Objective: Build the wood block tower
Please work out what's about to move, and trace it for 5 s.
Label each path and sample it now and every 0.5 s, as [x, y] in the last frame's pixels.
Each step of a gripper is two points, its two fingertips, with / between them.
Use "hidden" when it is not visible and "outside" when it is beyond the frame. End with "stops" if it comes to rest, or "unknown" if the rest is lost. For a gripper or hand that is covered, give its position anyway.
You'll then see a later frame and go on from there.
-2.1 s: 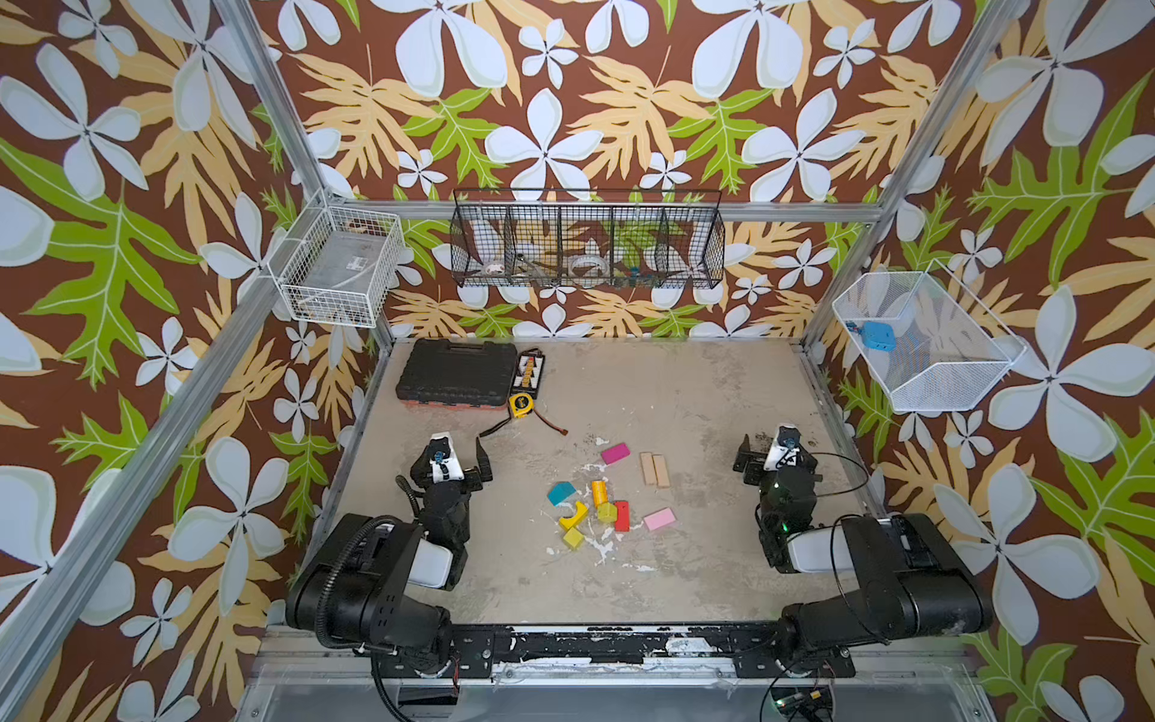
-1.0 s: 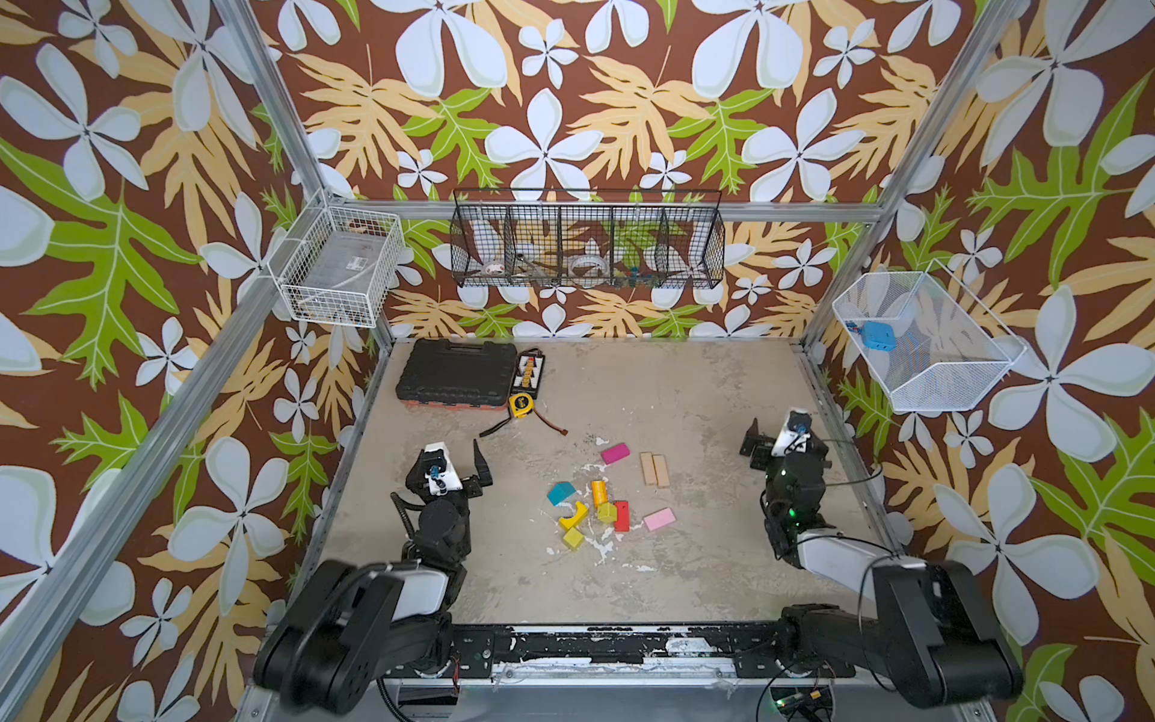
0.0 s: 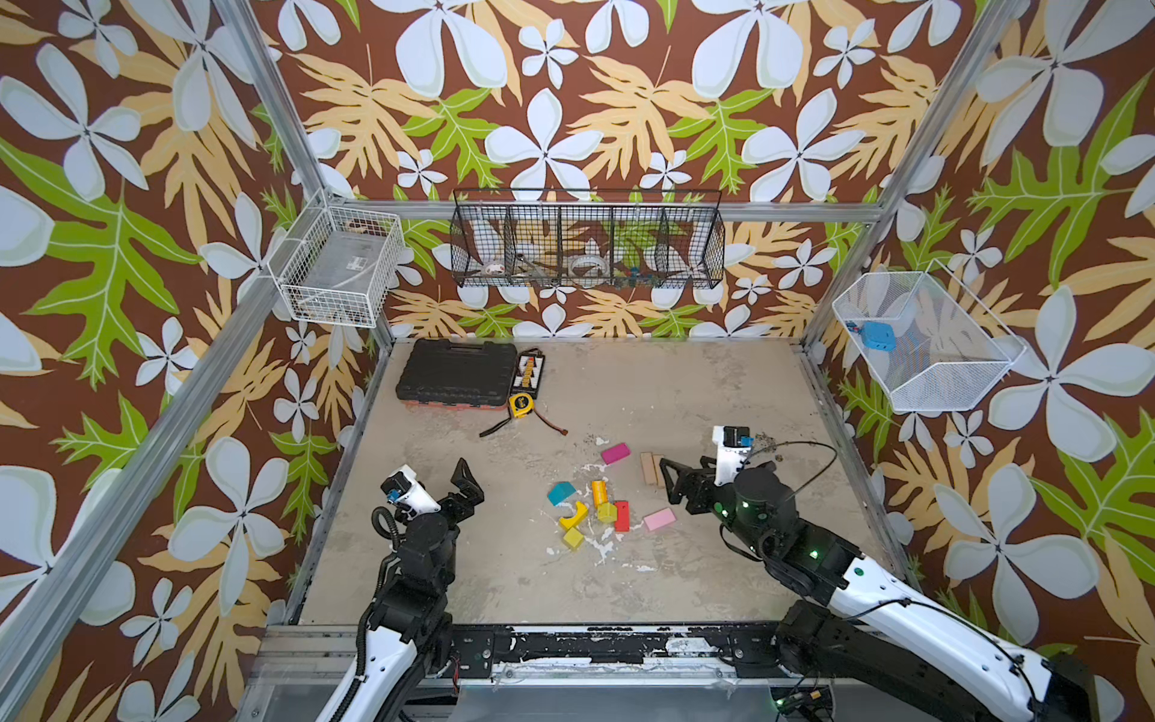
robot's left gripper: [422, 483]/[463, 461] [420, 482]/[461, 460] [434, 480]/[475, 461] [436, 477]/[477, 459] [437, 478]/[478, 460] [438, 477]/[479, 459] stops
robot's right gripper: [662, 461]/[699, 459] [657, 477]/[692, 474] [662, 490]/[695, 489] [658, 501]/[690, 499] [649, 484]/[676, 483] [650, 475]/[672, 475] [658, 475]/[677, 476] [664, 474]/[674, 474] [695, 438]/[704, 439] [686, 429]/[695, 429] [681, 434]/[690, 434]

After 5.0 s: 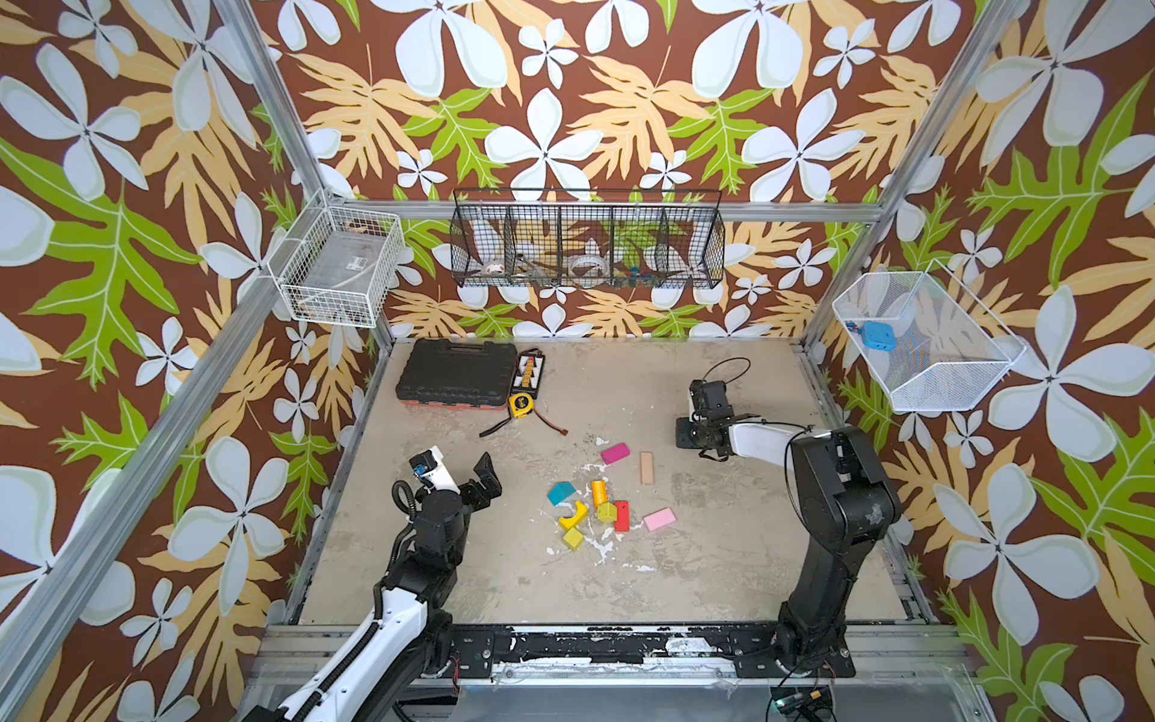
robot's left gripper: [445, 472]/[487, 456] [445, 472]/[487, 456] [449, 458]/[482, 444] [548, 473]/[576, 474] [606, 489]/[632, 493] [640, 485]/[663, 490] [640, 480]/[664, 485] [640, 475]/[662, 479] [651, 472]/[663, 474] [669, 441]/[680, 443] [674, 439]/[685, 441]
robot's right gripper: [681, 434]/[690, 434] [675, 429]/[700, 430] [698, 435]/[733, 441] [745, 449]/[776, 466] [741, 444]/[770, 459] [738, 445]/[766, 459] [734, 444]/[761, 457] stops

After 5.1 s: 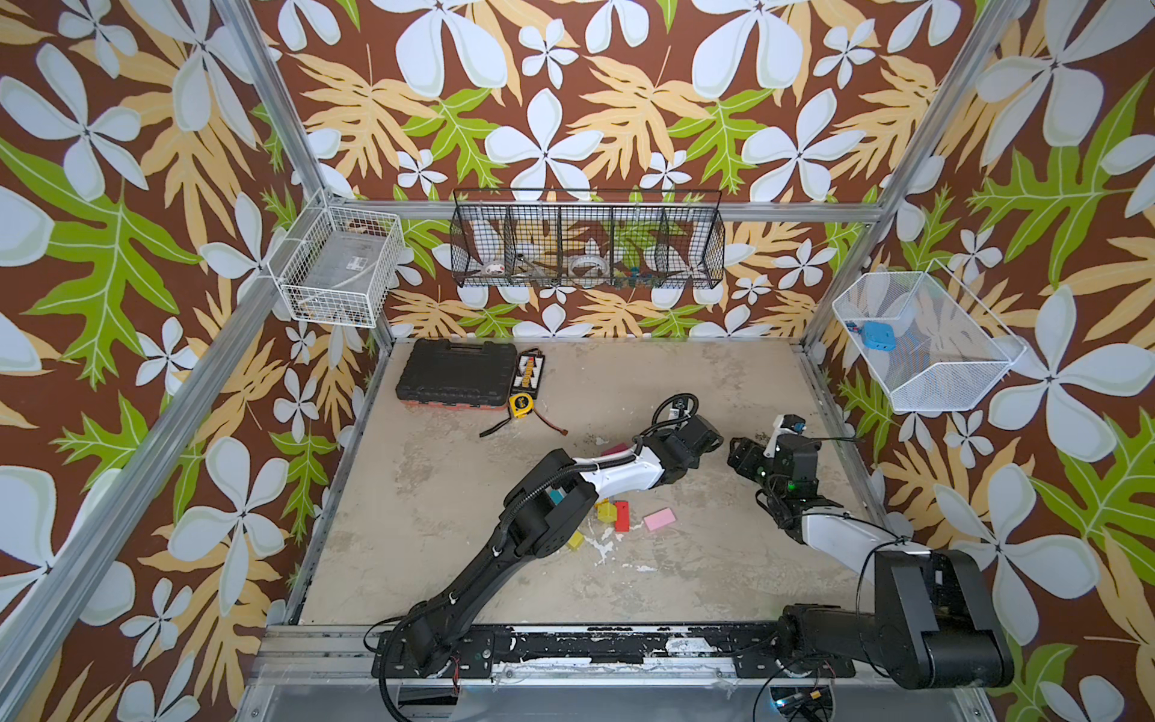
robot's right gripper: [732, 441]/[758, 453] [732, 441]/[758, 454] [731, 440]/[757, 453] [731, 440]/[757, 453] [731, 441]/[756, 453] [733, 436]/[748, 443] [719, 436]/[734, 441] [709, 435]/[722, 439] [697, 436]/[710, 439] stops

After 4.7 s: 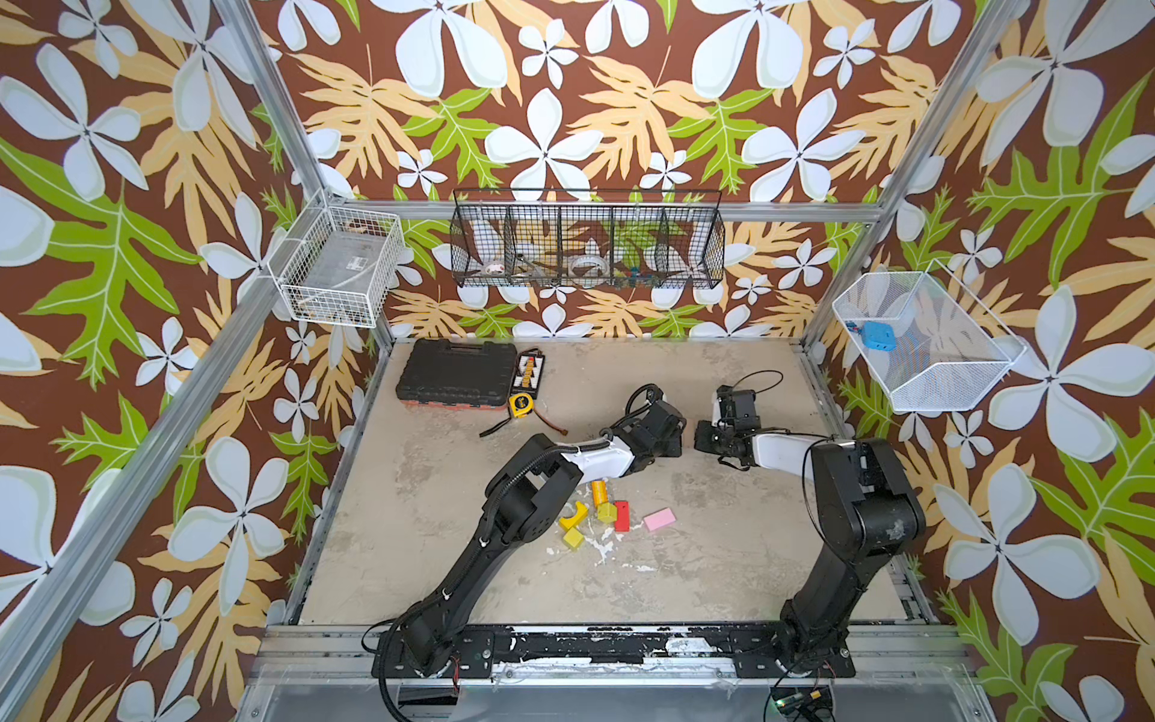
robot's left gripper: [671, 437]/[673, 437] [671, 438]/[672, 438] [667, 440]/[668, 440] [659, 441]/[664, 440] [632, 424]/[648, 424] [479, 432]/[508, 423] [429, 473]/[460, 455] [457, 458]/[494, 447] stops
robot's right gripper: [694, 435]/[706, 438] [694, 434]/[706, 437] [689, 433]/[702, 435] [689, 435]/[704, 438] [700, 439]/[719, 443] [710, 436]/[736, 443] [708, 438]/[739, 445] [654, 439]/[687, 431] [611, 456]/[641, 444] [599, 460]/[628, 446] [597, 459]/[622, 447]

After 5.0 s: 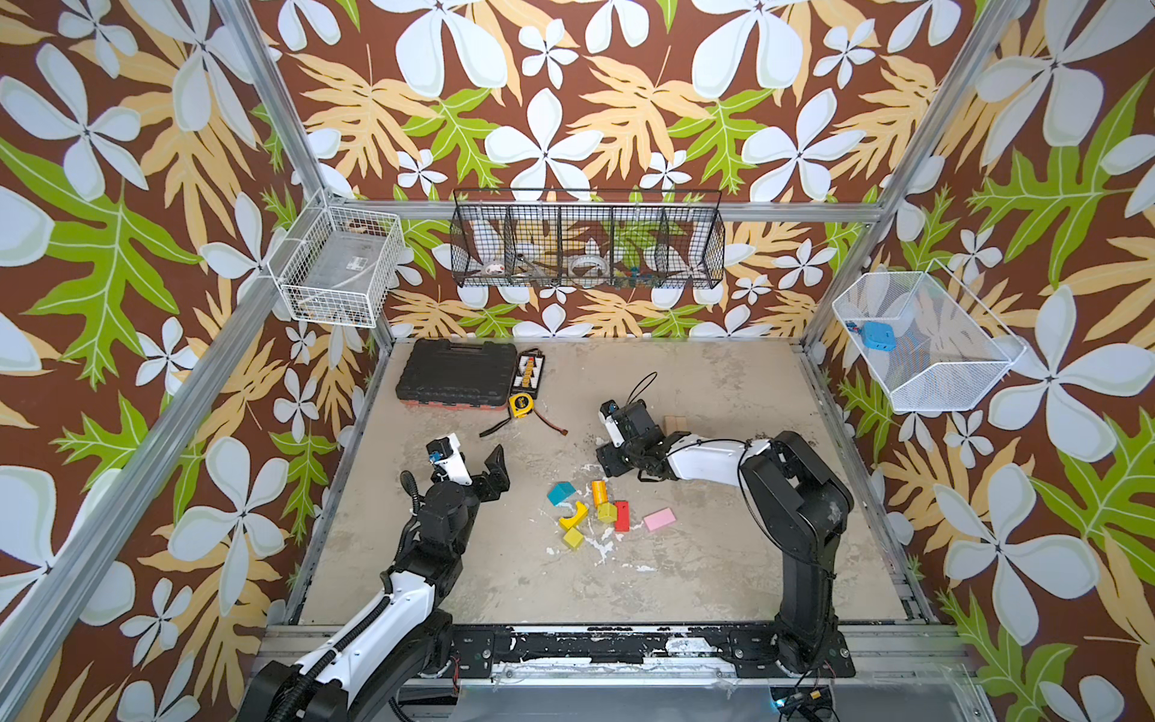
robot's right gripper: [597, 459]/[621, 447] [603, 457]/[620, 449] [616, 431]/[637, 426] [668, 413]/[691, 414] [668, 419]/[691, 420] stops

